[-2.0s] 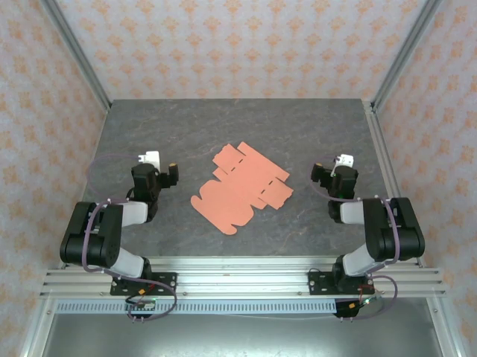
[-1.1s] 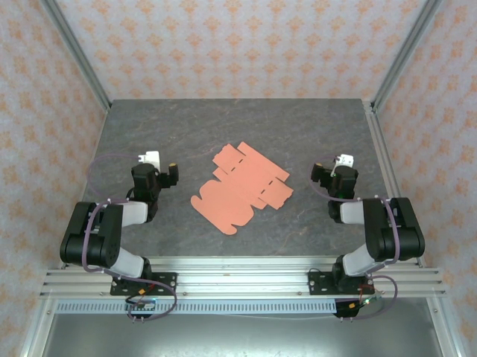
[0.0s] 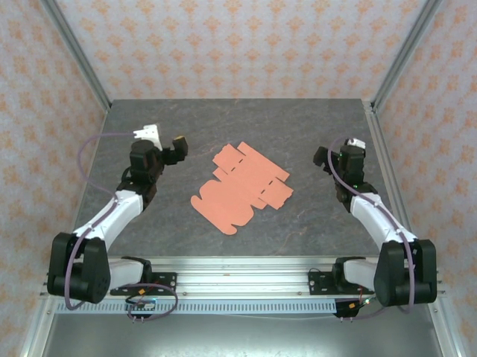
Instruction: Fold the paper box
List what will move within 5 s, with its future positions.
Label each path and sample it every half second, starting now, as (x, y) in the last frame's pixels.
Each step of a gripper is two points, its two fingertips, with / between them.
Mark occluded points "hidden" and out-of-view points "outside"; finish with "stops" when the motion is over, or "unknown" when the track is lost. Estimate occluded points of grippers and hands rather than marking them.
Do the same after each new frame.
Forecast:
salmon-pink paper box blank: (241, 187) (241, 187) (241, 187) (238, 188) (233, 178) (235, 173) (238, 171) (241, 173) (241, 173) (244, 175) (246, 178)
robot's left gripper: (154, 142)/(180, 138) (175, 139)/(199, 136) (180, 135)/(204, 134) (180, 136)/(204, 136) (179, 133)/(204, 133) (185, 118)/(207, 124) (218, 114)/(225, 135) (237, 129)/(237, 145) (236, 122)/(237, 137) (234, 129)/(235, 139) (234, 134)/(234, 134)
robot's right gripper: (323, 151)/(347, 162) (286, 158)/(304, 165) (271, 161)/(283, 164) (268, 166)/(275, 167) (267, 166)/(267, 166) (263, 148)/(263, 148) (262, 145)/(262, 145) (257, 142)/(257, 142) (257, 141)/(257, 141) (258, 141)/(258, 141) (259, 138)/(259, 138)

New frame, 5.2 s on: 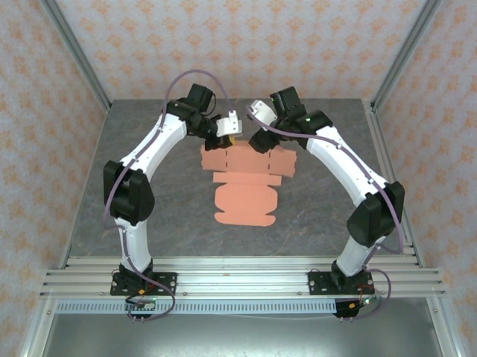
salmon-pink paper box blank: (247, 179) (250, 183) (255, 193) (254, 186) (254, 180) (253, 173) (253, 178) (251, 176) (245, 170) (238, 160) (235, 161)
robot's left gripper: (234, 143)/(234, 143) (234, 145)/(234, 145) (239, 161)/(239, 161) (240, 155)/(240, 155) (239, 140)/(239, 140) (241, 142)/(241, 142) (241, 144)/(241, 144) (239, 141)/(239, 141) (235, 133)/(237, 141) (207, 152)/(219, 164) (177, 120)/(198, 125)
robot's right gripper: (254, 141)/(266, 127) (272, 146)/(292, 136) (292, 149)/(310, 150) (292, 143)/(309, 147) (285, 144)/(303, 137) (264, 138)/(275, 125) (258, 149)/(266, 137) (257, 153)/(265, 141) (261, 148)/(263, 146) (260, 151)/(260, 150) (255, 148)/(255, 148)

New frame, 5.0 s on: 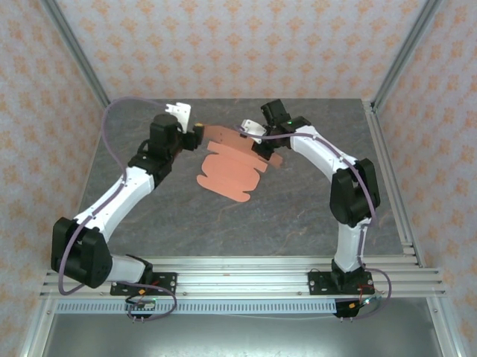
salmon-pink paper box blank: (235, 161) (235, 172) (232, 172) (229, 173) (226, 175) (225, 181) (228, 182) (232, 176) (234, 171) stops
robot's left gripper: (178, 121)/(198, 126) (190, 107)/(208, 116) (208, 120)/(218, 138) (212, 129)/(218, 148) (218, 141)/(221, 154) (218, 148)/(219, 153) (220, 153)/(220, 154) (219, 150)/(219, 151) (223, 150)/(223, 150) stops
robot's right gripper: (255, 148)/(255, 148) (252, 156)/(252, 155) (249, 156)/(249, 155) (243, 156)/(244, 155) (243, 158)/(243, 157) (242, 163)/(244, 157) (246, 170)/(250, 160) (260, 136)/(272, 128) (246, 131)/(260, 128) (248, 146)/(259, 144) (253, 145)/(264, 141)

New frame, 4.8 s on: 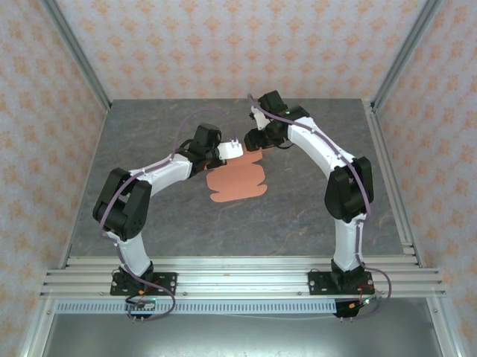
salmon-pink paper box blank: (235, 170) (235, 170) (235, 169) (235, 168) (236, 167) (239, 168) (240, 168) (241, 169) (244, 169) (245, 171) (246, 175)
robot's left gripper: (223, 148)/(223, 149) (223, 148)/(223, 149) (223, 148)/(223, 148) (223, 148)/(224, 148) (223, 148)/(223, 148) (225, 137)/(230, 156) (218, 103)/(231, 118) (223, 136)/(236, 147) (224, 139)/(237, 152) (227, 145)/(236, 157) (230, 152)/(233, 159)
robot's right gripper: (249, 147)/(262, 143) (252, 145)/(263, 141) (254, 151)/(264, 147) (255, 150)/(261, 148) (256, 149)/(256, 149) stops

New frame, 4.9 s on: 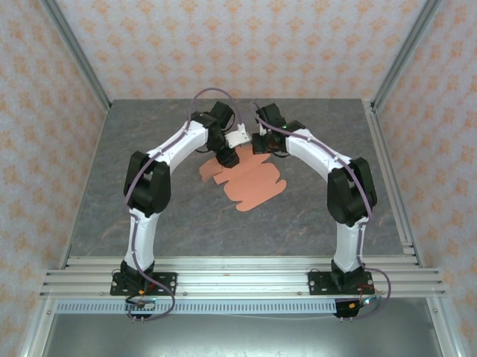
salmon-pink paper box blank: (245, 174) (247, 181) (243, 167) (245, 164) (247, 167) (248, 171) (249, 175) (250, 179) stops
robot's left gripper: (230, 155)/(235, 164) (233, 153)/(235, 157) (232, 153)/(232, 154) (236, 147)/(236, 148) (234, 139)/(234, 140) (236, 148)/(236, 149) (236, 158)/(236, 158) stops
robot's right gripper: (259, 146)/(259, 146) (261, 152)/(261, 152) (266, 149)/(276, 150) (290, 135)/(301, 137) (286, 138)/(299, 141) (287, 150)/(301, 155) (287, 175)/(302, 180) (280, 174)/(293, 179) (286, 171)/(296, 176) (292, 176)/(299, 179) (284, 175)/(291, 177)

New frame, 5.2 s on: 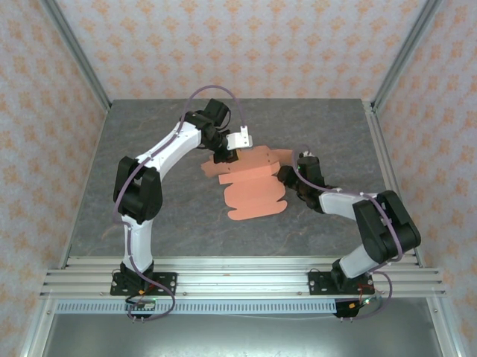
robot's right gripper: (281, 171)/(289, 174) (275, 174)/(284, 177) (272, 177)/(283, 181) (268, 177)/(284, 181) (302, 160)/(320, 167) (301, 167)/(312, 173) (295, 145)/(303, 149) (291, 150)/(299, 152) (290, 159)/(300, 158) (282, 158)/(292, 156) (284, 159)/(288, 158)

